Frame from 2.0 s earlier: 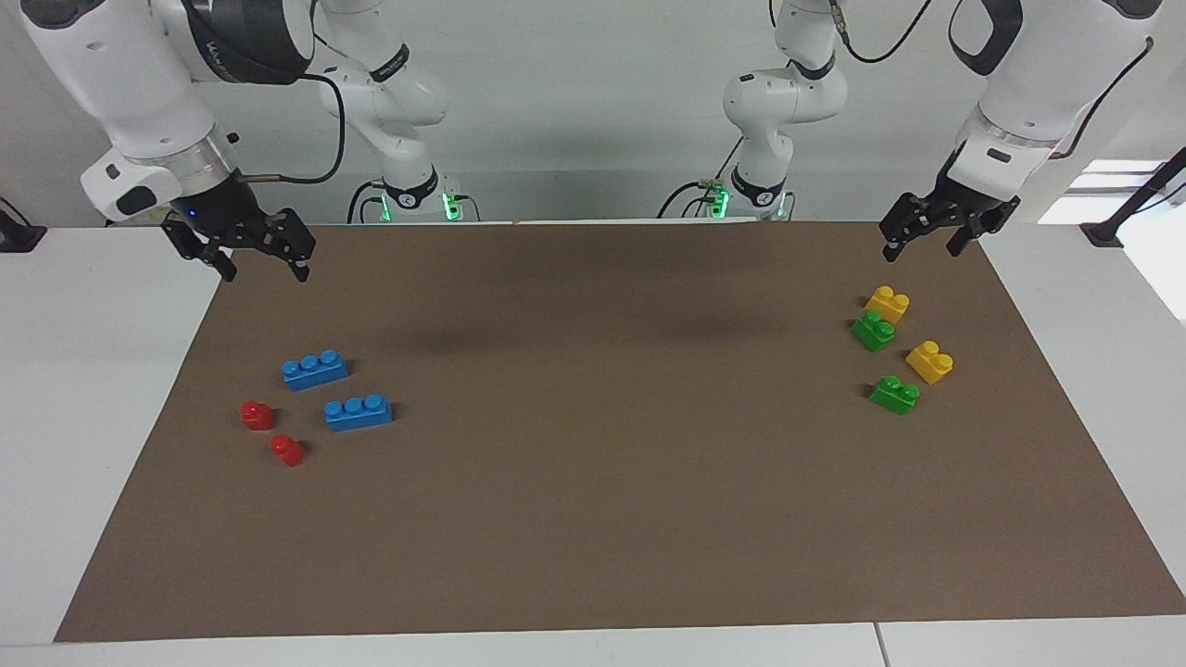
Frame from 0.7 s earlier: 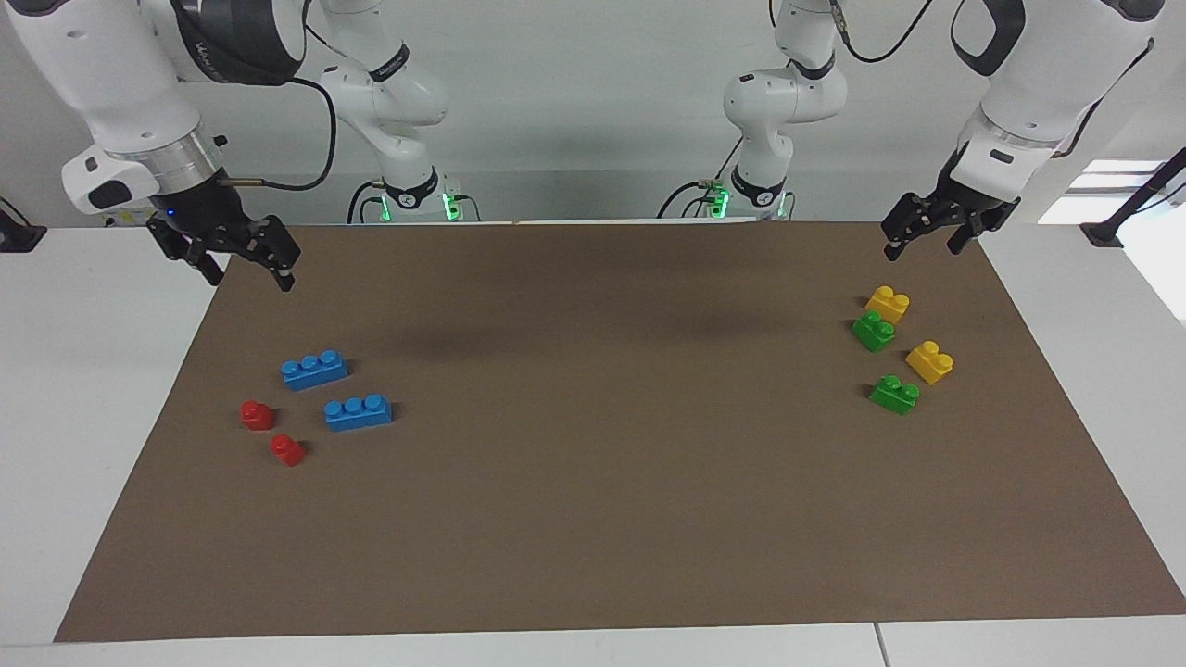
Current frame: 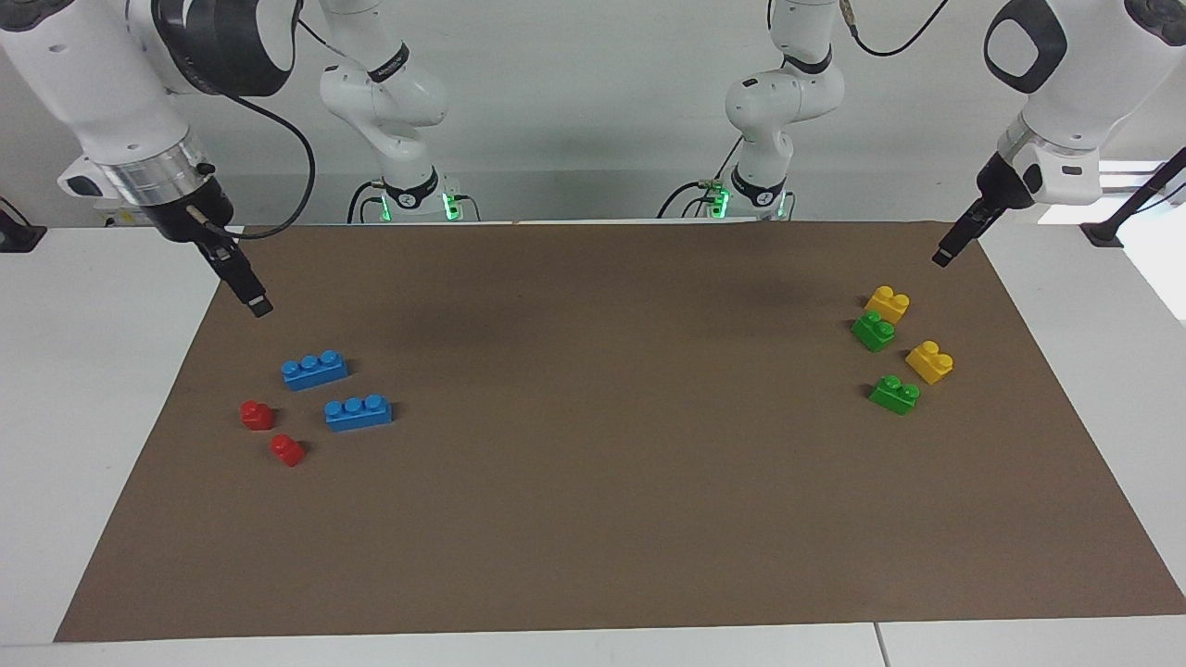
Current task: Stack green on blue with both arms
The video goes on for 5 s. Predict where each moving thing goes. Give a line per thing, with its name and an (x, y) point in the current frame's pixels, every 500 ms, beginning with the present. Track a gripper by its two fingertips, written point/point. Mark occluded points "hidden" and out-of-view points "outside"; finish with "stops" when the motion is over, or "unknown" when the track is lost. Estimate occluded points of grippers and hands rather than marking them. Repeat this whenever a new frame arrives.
robot's left gripper: (943, 260)/(972, 231) (934, 283)/(953, 249) (925, 322)/(934, 285) (921, 355)/(926, 317) (922, 378)/(922, 339) (916, 405)/(915, 364) (916, 416)/(915, 374) (910, 418)/(908, 377) (909, 418)/(908, 384) (908, 411)/(907, 396) (907, 412)/(906, 397)
robot's right gripper: (237, 276)/(263, 311) (286, 303)/(285, 350) (310, 342)/(310, 392) (321, 361)/(326, 408) (330, 376)/(335, 423) (328, 378)/(331, 424) (333, 386)/(333, 431) (339, 387)/(338, 432) (340, 395)/(339, 428) (341, 409)/(340, 425) (341, 417)/(340, 434)

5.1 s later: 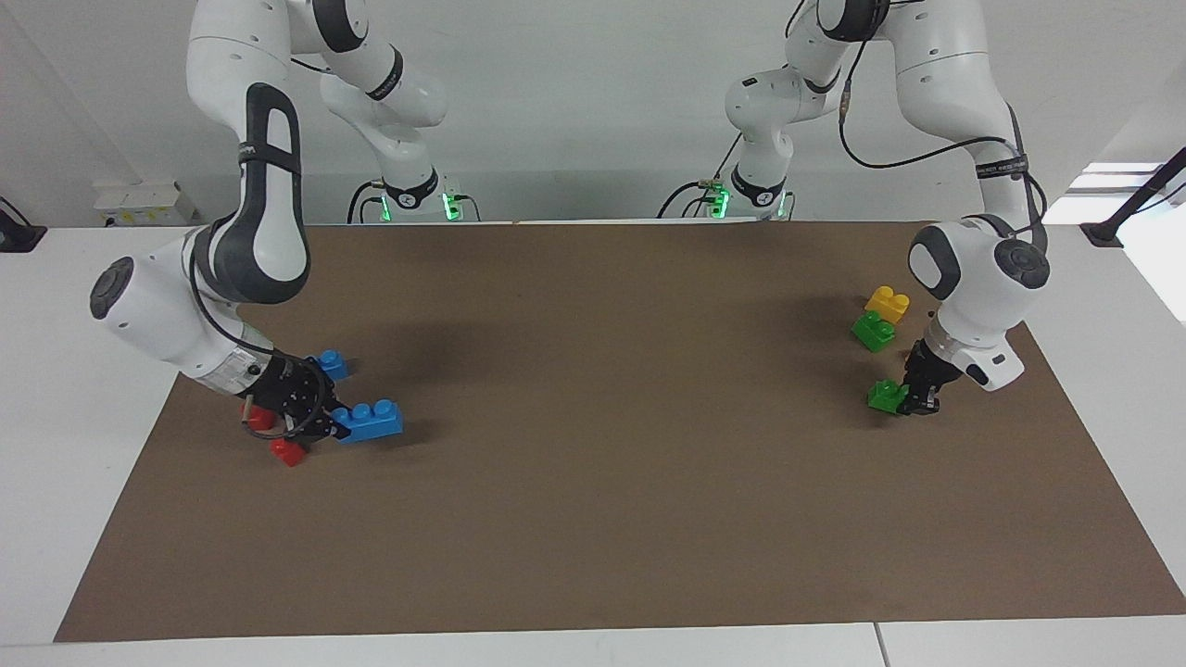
long blue brick: (369, 421) (443, 416) (548, 389) (599, 383) (615, 388) stops
green brick: (891, 396) (892, 372) (822, 355) (755, 347) (704, 339) (666, 340) (648, 355) (631, 364) (623, 366) stops
robot's left gripper: (906, 412)/(905, 397) (909, 386)/(906, 370) (841, 371)/(835, 354) (781, 361)/(772, 344) (725, 349)/(716, 333) (681, 351)/(674, 335) (669, 365)/(661, 350) (651, 381)/(645, 365) (641, 378)/(636, 363) stops
robot's right gripper: (350, 418)/(349, 435) (423, 410)/(421, 429) (538, 384)/(537, 403) (597, 366)/(598, 382) (599, 384)/(598, 400) stops

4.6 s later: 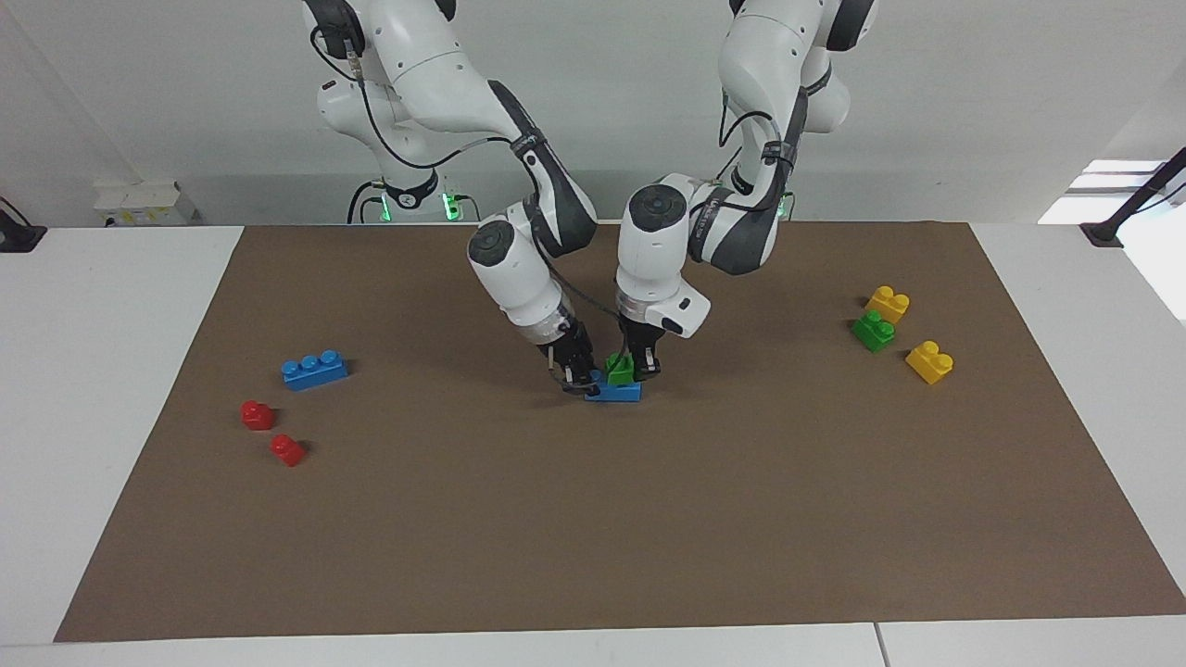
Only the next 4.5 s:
robot's left gripper: (640, 381)/(635, 366) (639, 382)/(635, 367) (645, 397)/(635, 356) (664, 391)/(653, 349) (703, 356)/(695, 313) (776, 340)/(776, 296) (861, 313)/(882, 275) (889, 288)/(939, 270) (891, 261)/(948, 254) (897, 249)/(953, 243)
robot's right gripper: (596, 380)/(596, 395) (596, 380)/(596, 395) (594, 381)/(593, 396) (592, 381)/(591, 398) (591, 374)/(588, 410) (532, 383)/(528, 428) (409, 364)/(426, 403) (307, 331)/(350, 351) (251, 275)/(314, 283) (230, 252)/(296, 260)

